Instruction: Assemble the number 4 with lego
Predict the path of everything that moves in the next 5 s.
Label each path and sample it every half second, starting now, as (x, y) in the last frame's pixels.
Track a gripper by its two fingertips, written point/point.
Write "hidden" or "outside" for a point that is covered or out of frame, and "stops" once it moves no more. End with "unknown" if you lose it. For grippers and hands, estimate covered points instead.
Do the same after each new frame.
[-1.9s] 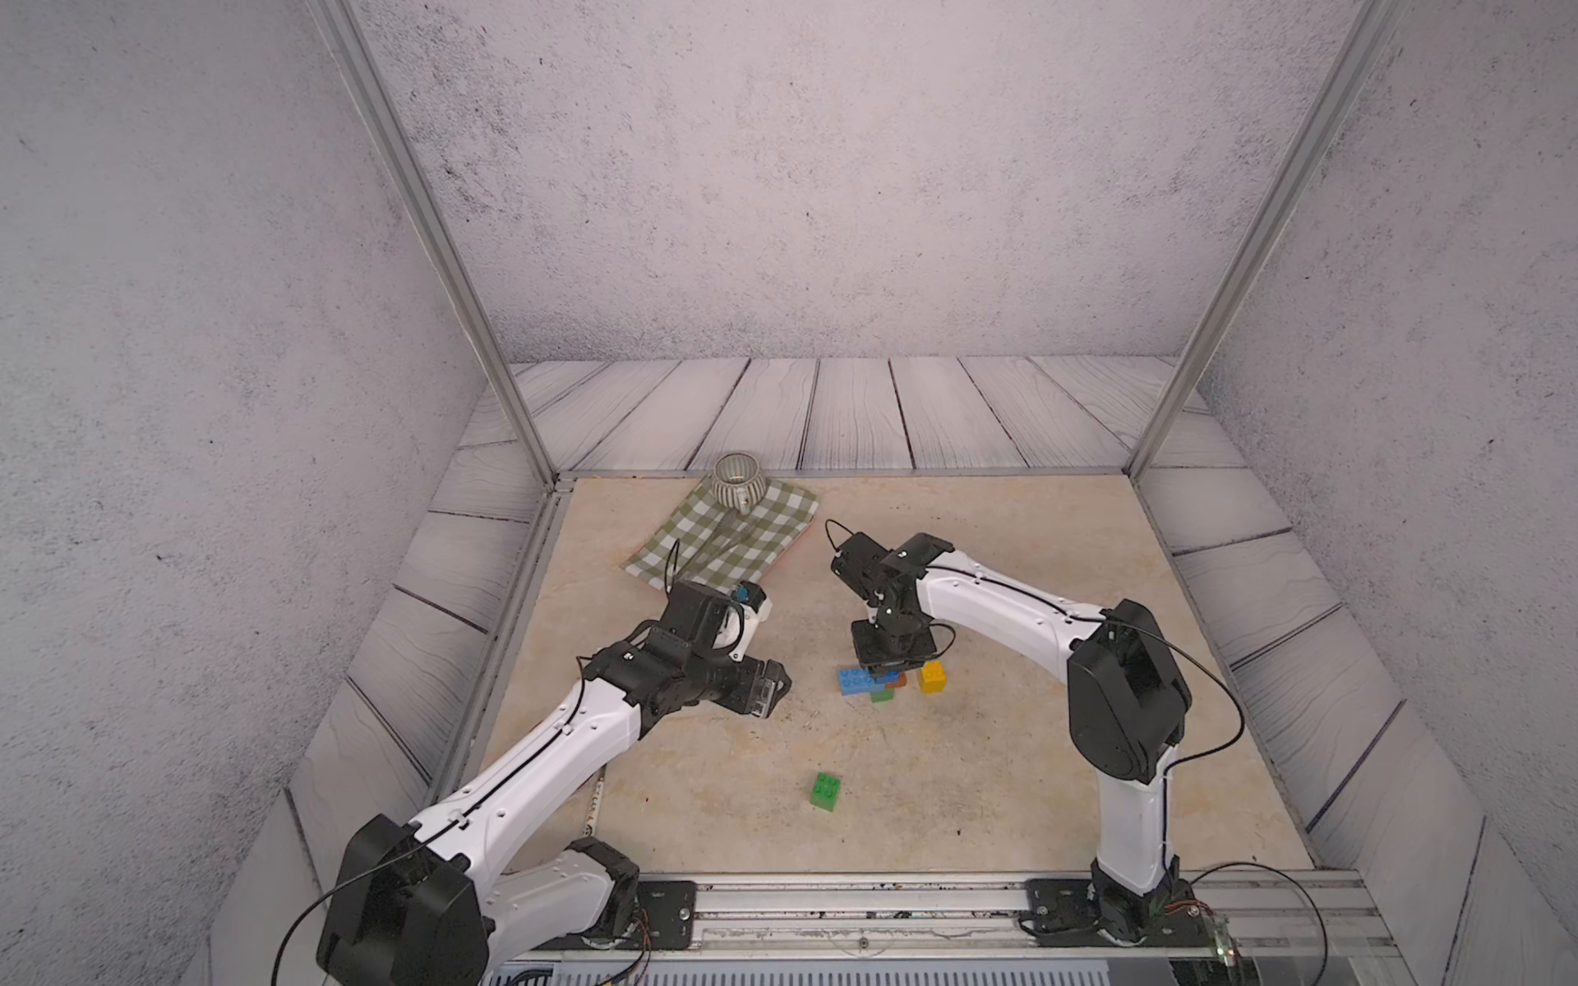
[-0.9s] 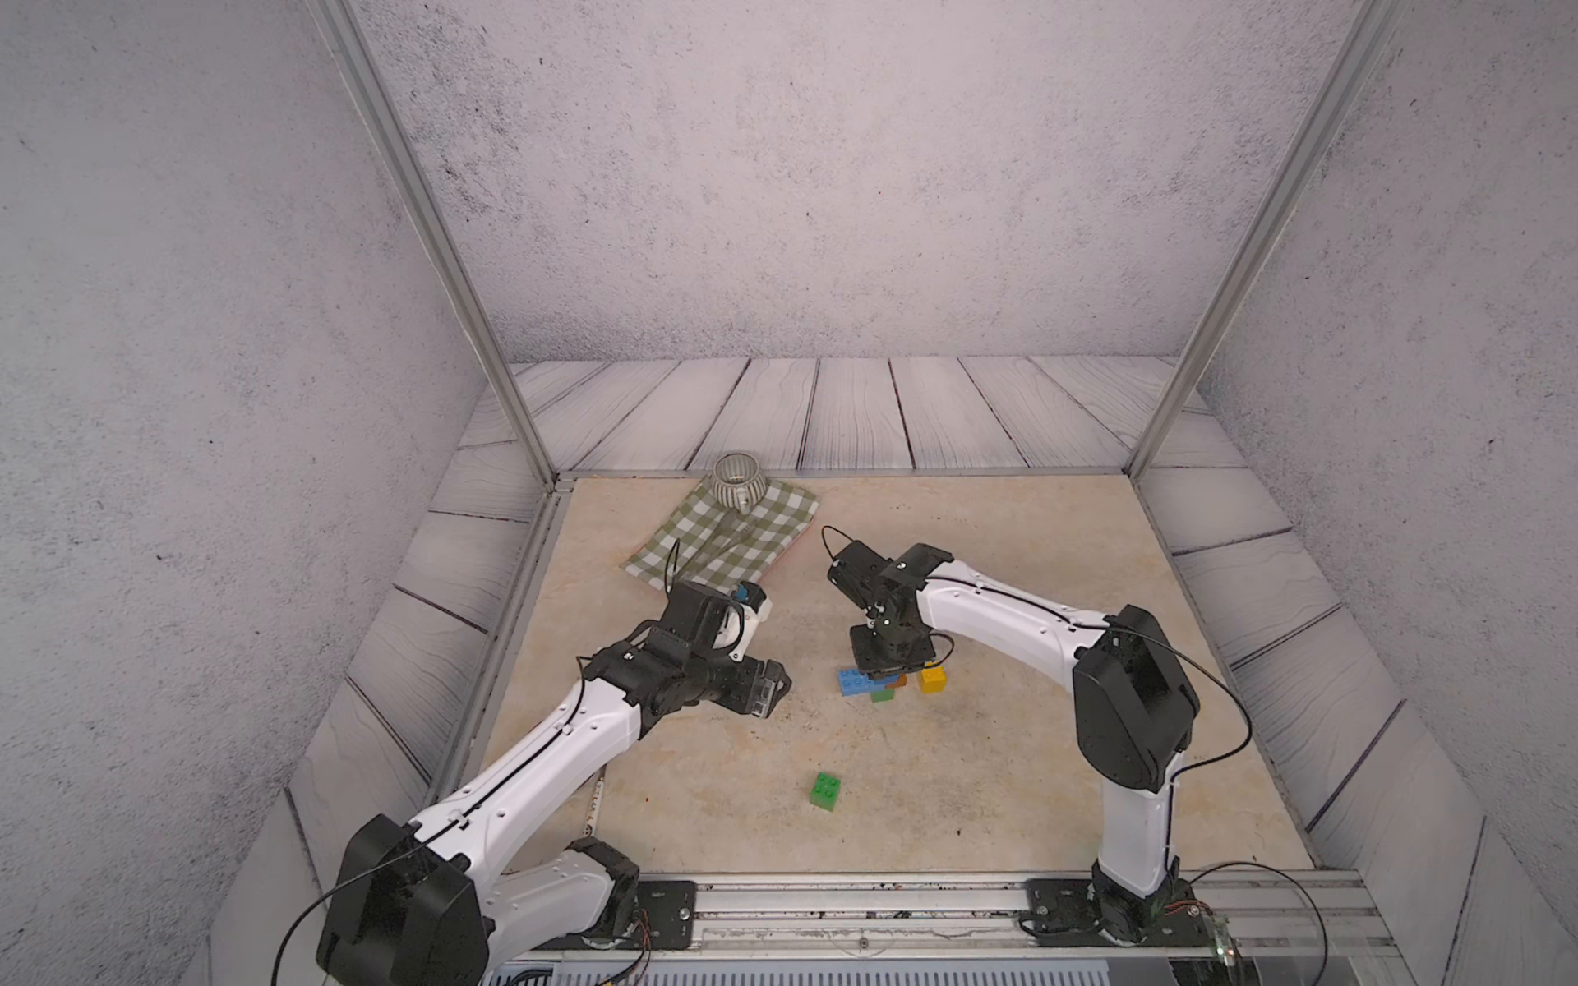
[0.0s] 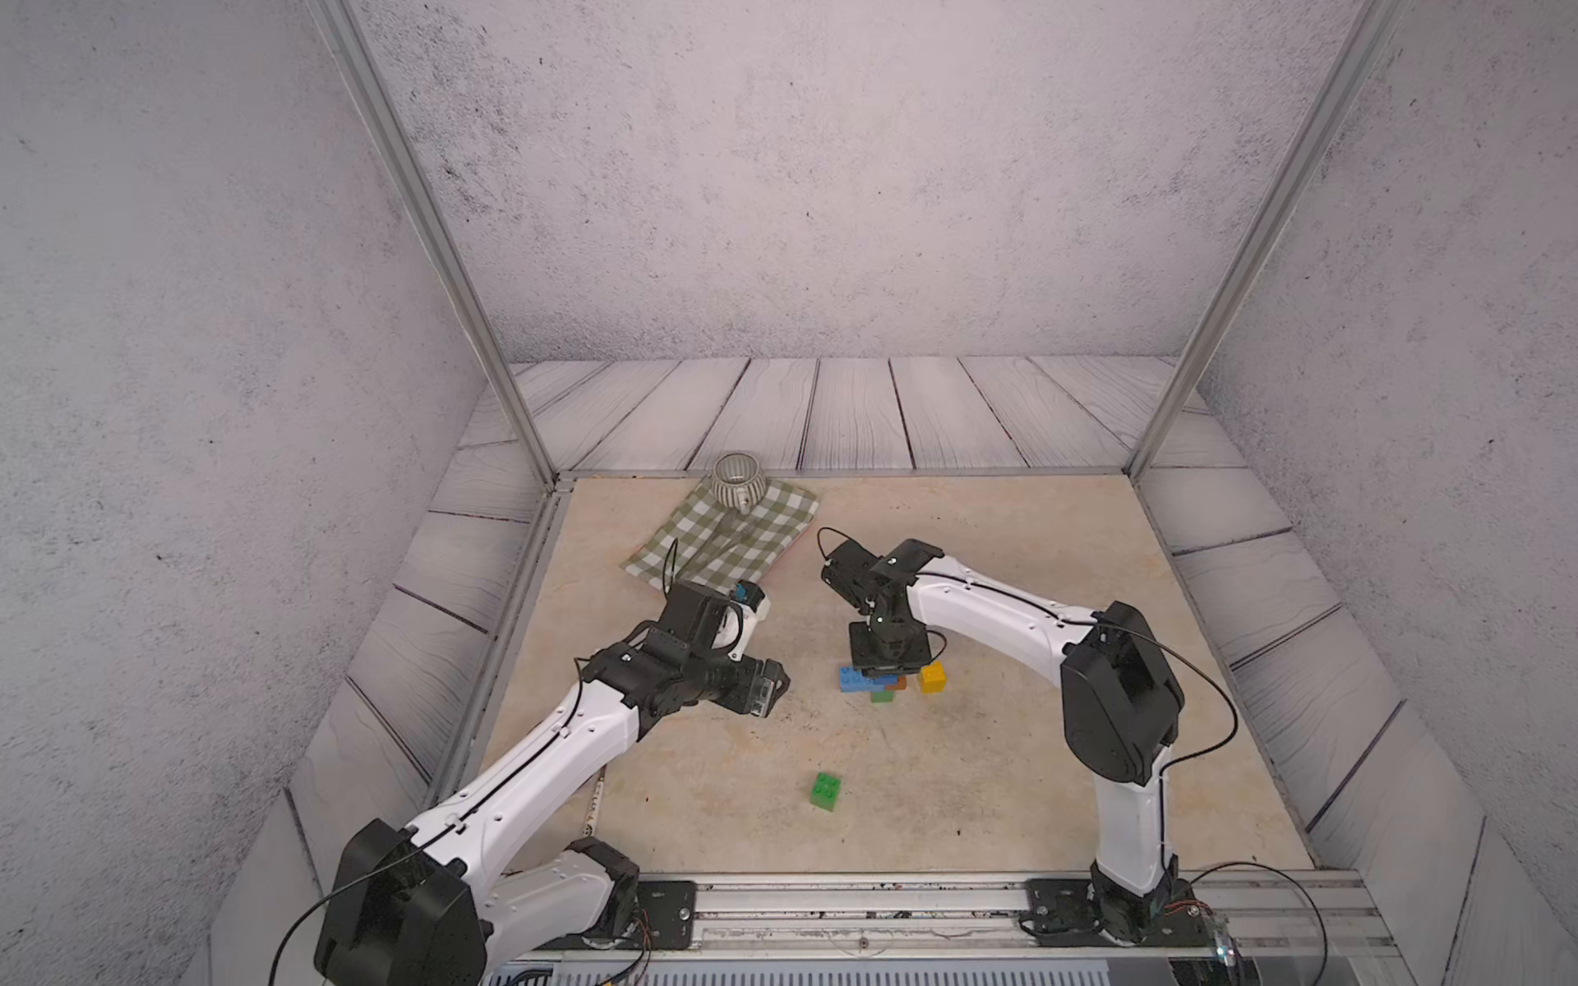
yellow lego brick: (932, 675) (932, 675) (932, 675) (932, 675) (932, 675) (932, 677) (933, 667) (927, 649) (889, 655) stops
robot's right gripper: (871, 677)/(893, 675) (870, 677)/(899, 675) (875, 660)/(908, 658) (914, 664)/(955, 660) (916, 669)/(948, 665) (918, 673)/(942, 671) (932, 674)/(952, 673) (916, 642)/(937, 645) (876, 650)/(898, 650) stops

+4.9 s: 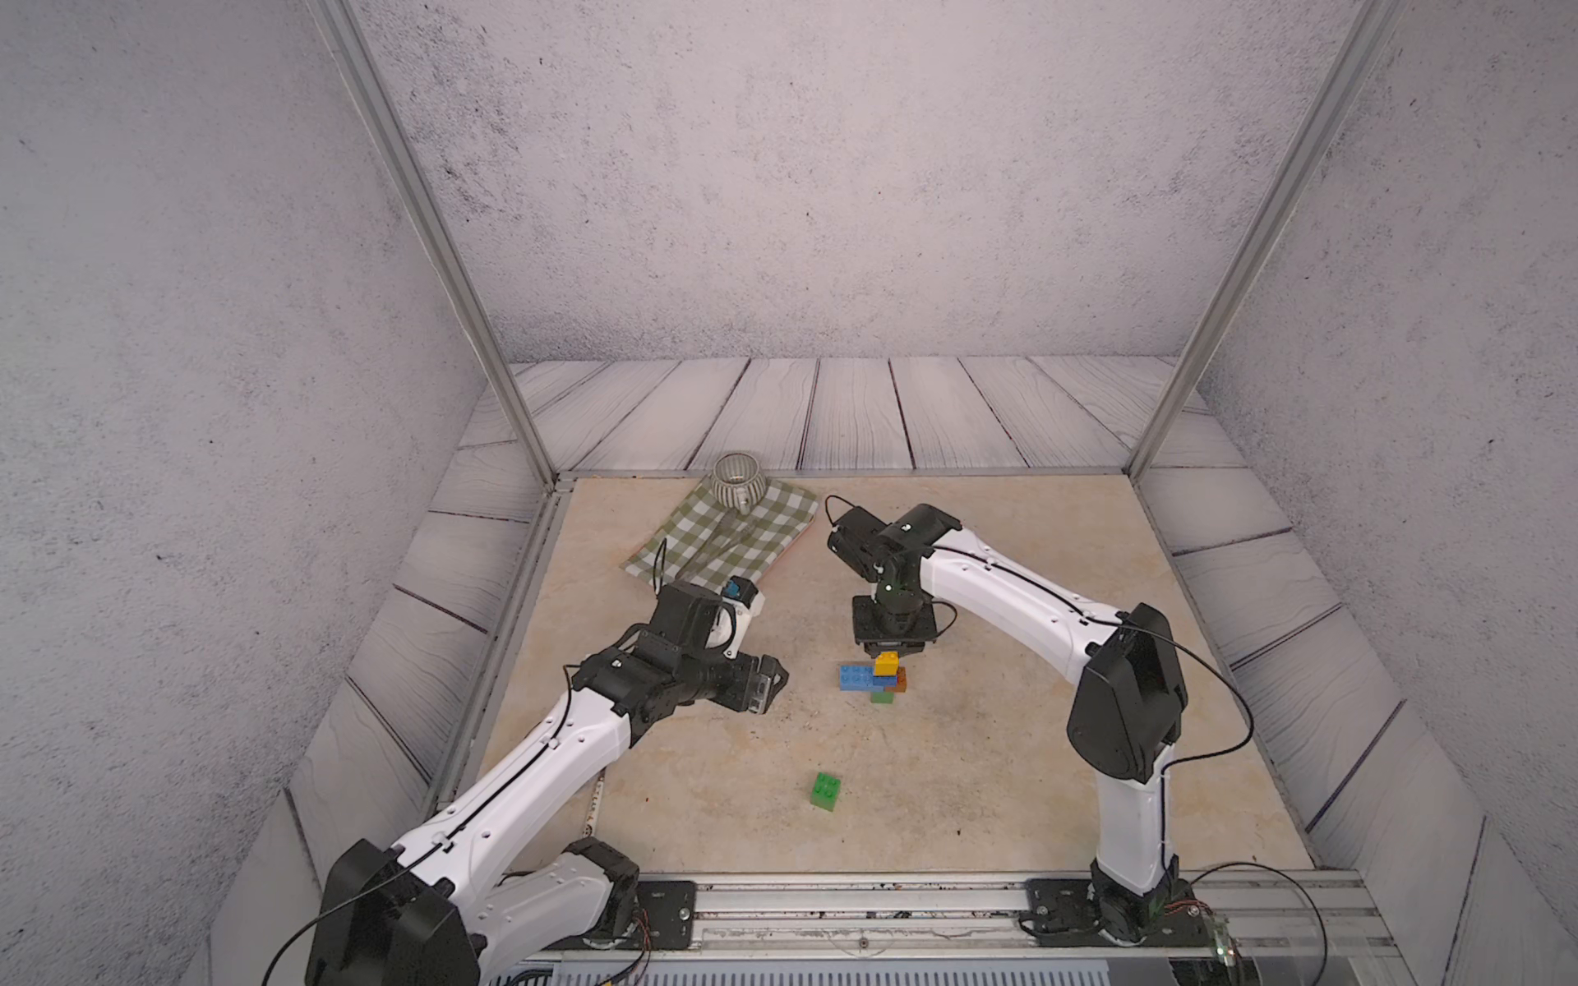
robot's left gripper: (739, 660)/(786, 677) (738, 660)/(785, 677) (736, 658)/(783, 675) (736, 658)/(783, 675) (736, 658)/(783, 676) (735, 658)/(783, 675) (735, 657)/(782, 675) (745, 668)/(791, 688) (788, 752)/(830, 783) (794, 780)/(832, 801) (810, 780)/(840, 797)
robot's right gripper: (874, 654)/(895, 654) (876, 657)/(897, 657) (878, 657)/(899, 659) (877, 659)/(898, 658) (877, 658)/(898, 657) (876, 658)/(897, 656) (873, 667)/(902, 664) (869, 656)/(911, 654) (898, 679)/(956, 682) (919, 709)/(988, 723) (930, 703)/(998, 720)

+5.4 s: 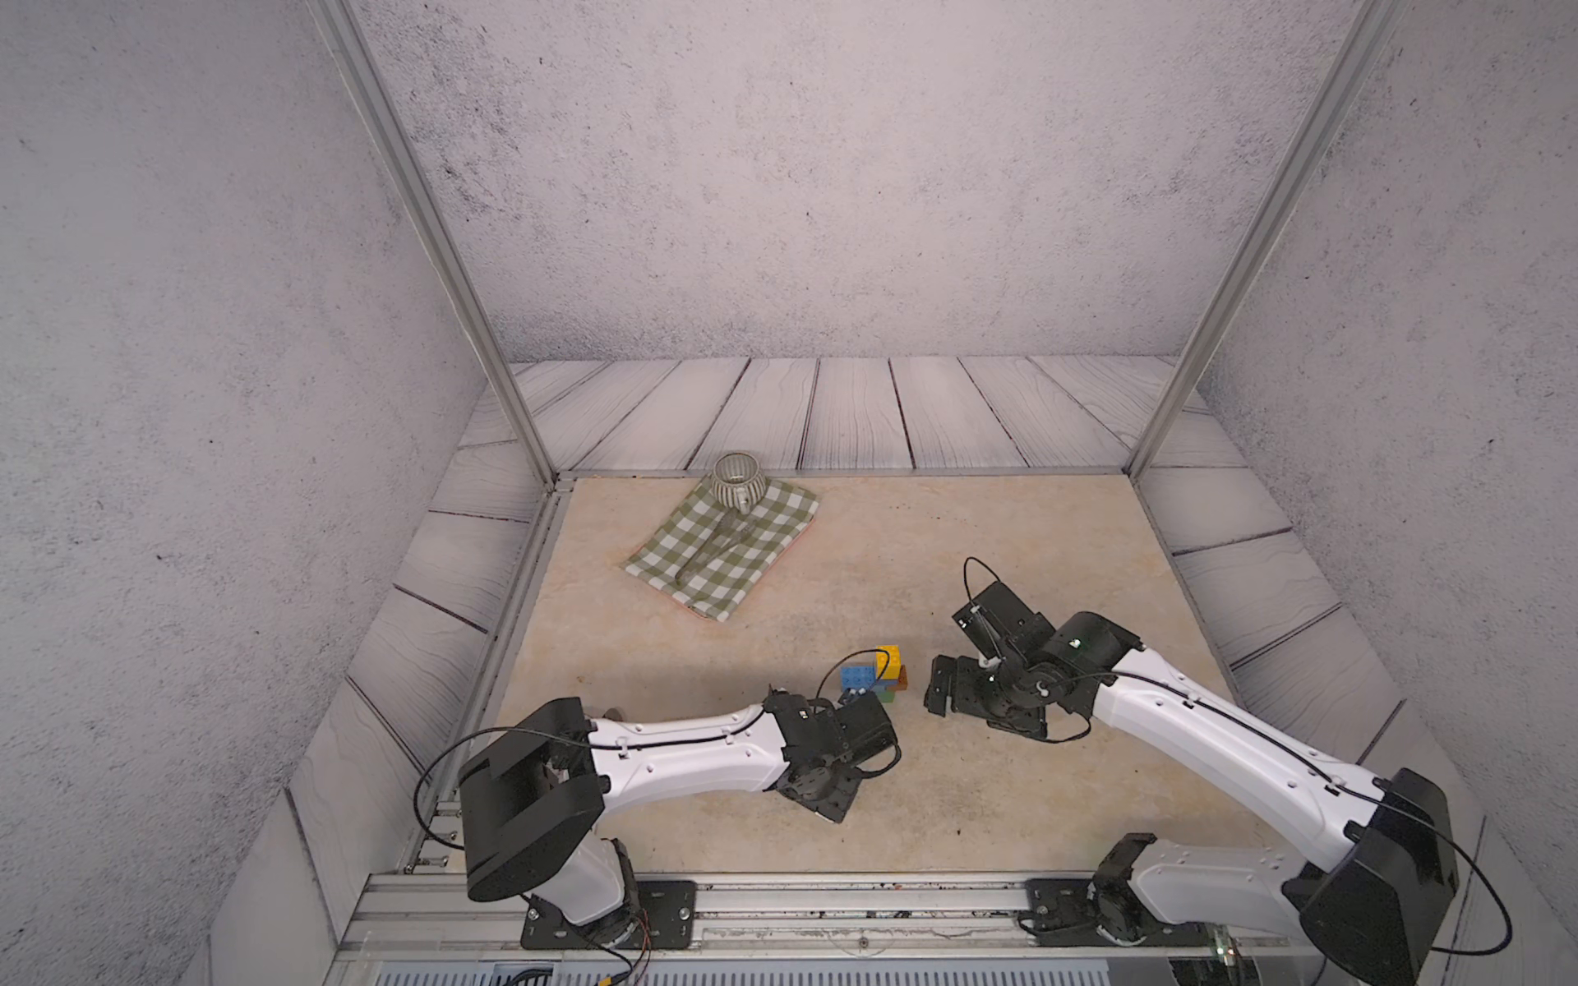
robot's left gripper: (811, 784)/(836, 799) (812, 787)/(833, 800) (773, 719)/(797, 724) (808, 651)/(832, 653) (828, 653)/(851, 654) (834, 657)/(857, 657) (837, 660)/(860, 660) stops
robot's right gripper: (928, 701)/(995, 718) (927, 700)/(995, 718) (908, 684)/(972, 702) (888, 649)/(935, 659) (884, 648)/(912, 654) stops

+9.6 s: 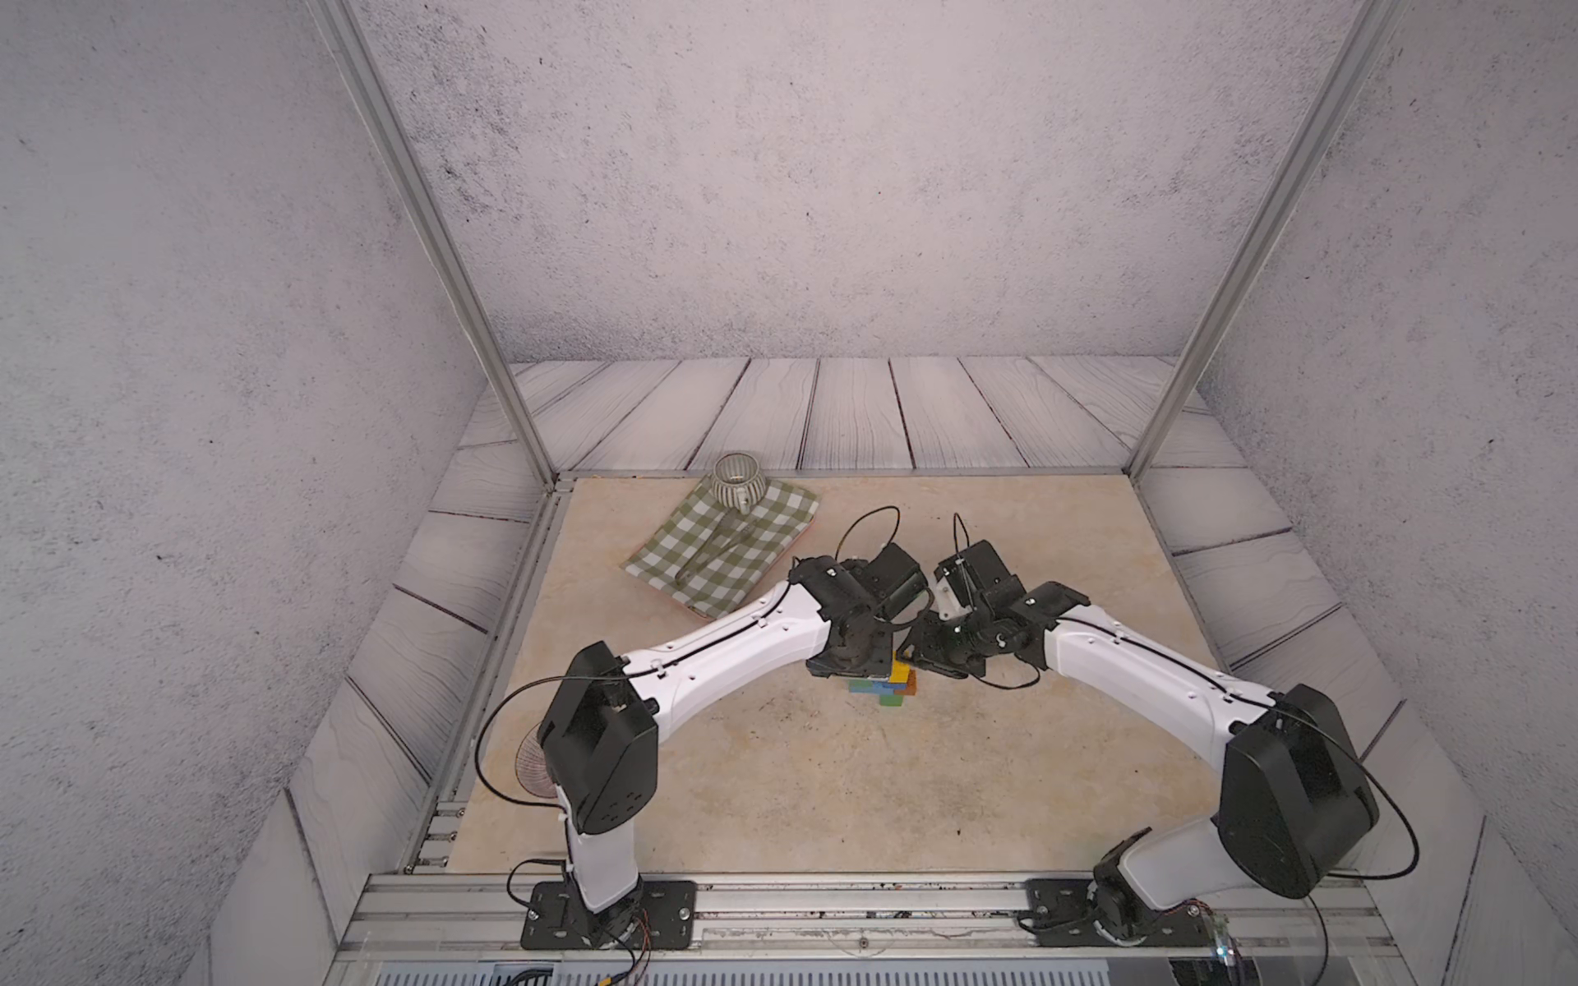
yellow lego brick: (897, 668) (897, 668) (869, 664) (841, 661) (832, 657) (828, 652) (833, 647) (846, 659) (851, 671) stops
green lego brick: (860, 673) (860, 673) hidden hidden (811, 668) (811, 664) (815, 655) (821, 670) (820, 681) stops
small dark blue lego brick: (893, 680) (893, 680) (872, 675) (851, 670) (841, 670) (838, 667) (842, 663) (850, 680) stops
long light blue lego brick: (875, 683) (875, 683) (858, 682) (841, 680) (833, 678) (833, 676) (832, 673) (837, 691) (834, 703) stops
red-orange lego brick: (905, 685) (905, 685) (885, 680) (865, 675) hidden hidden hidden (865, 700) stops
green lego brick: (890, 698) (890, 698) (878, 694) (865, 690) (864, 690) (865, 688) (855, 695) (854, 714) (849, 725) stops
robot's left gripper: (837, 663)/(874, 667) (823, 660)/(862, 662) (822, 658)/(862, 660) (778, 674)/(818, 674) (744, 698)/(785, 693) (745, 696)/(787, 691) (743, 698)/(785, 693) (742, 696)/(783, 691) (739, 694)/(782, 688) (681, 652)/(751, 653) (593, 610)/(662, 605)
robot's right gripper: (898, 658)/(917, 664) (899, 658)/(924, 665) (892, 651)/(930, 661) (886, 649)/(925, 647) (848, 681)/(885, 657) (833, 676)/(862, 651) (831, 675)/(845, 663) (837, 694)/(850, 686) (850, 699)/(876, 687) (882, 658)/(929, 636) (973, 622)/(1034, 609)

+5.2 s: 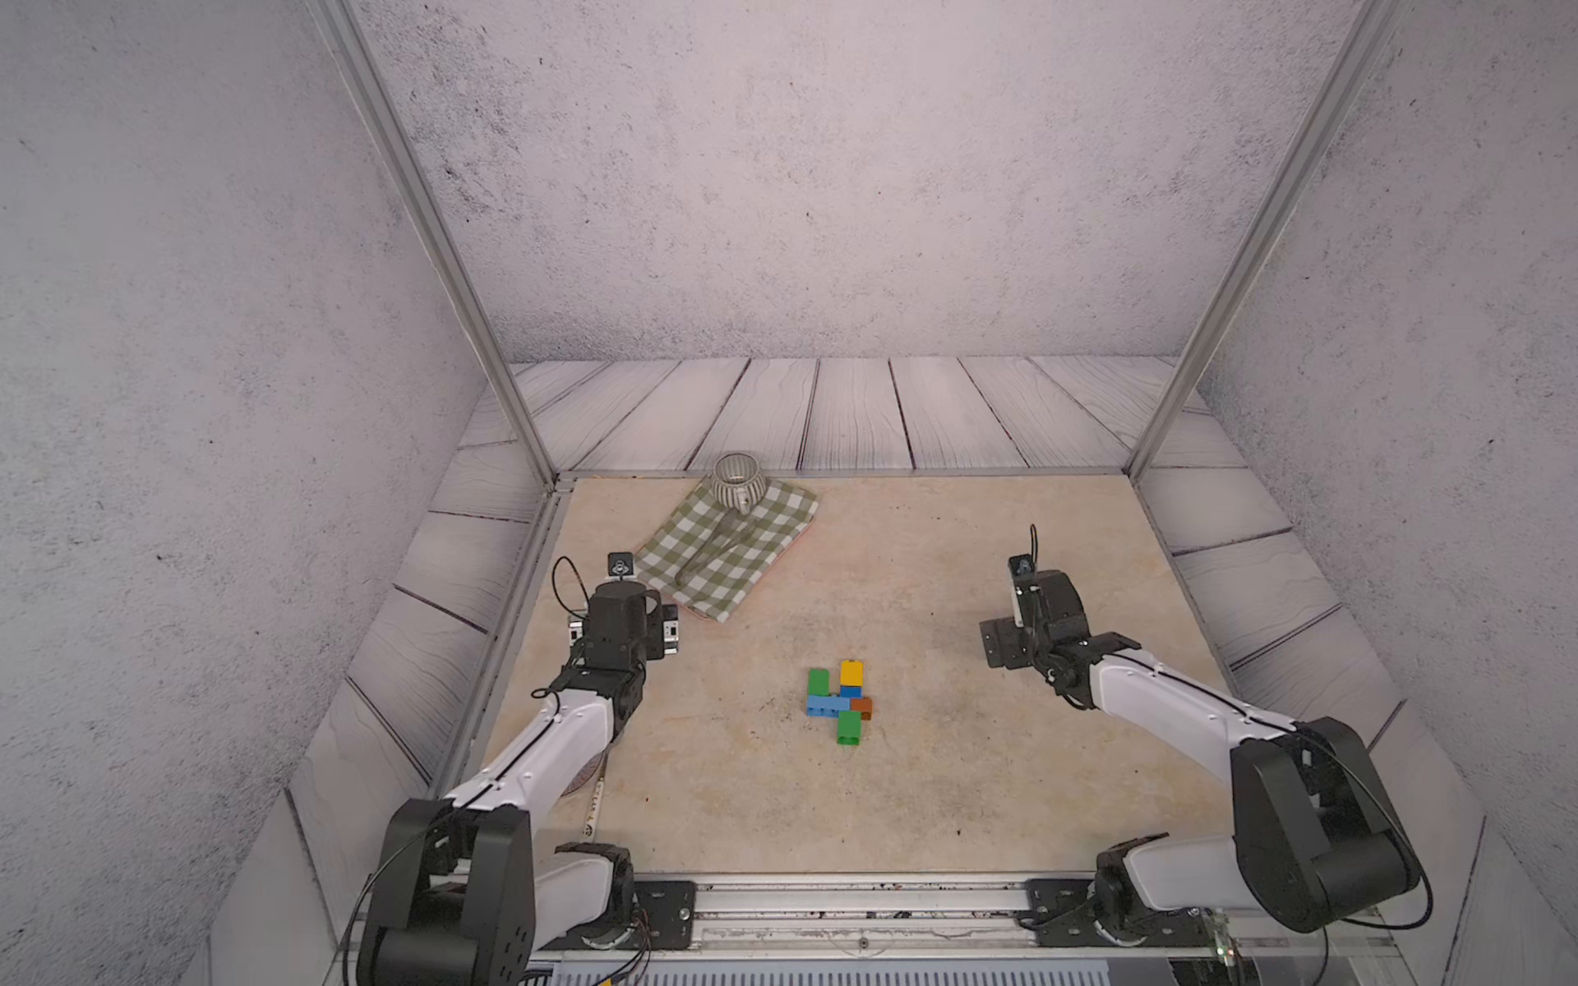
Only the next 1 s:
robot's right gripper: (993, 632)/(1055, 621) (1028, 602)/(1092, 602) (1028, 602)/(1090, 604)

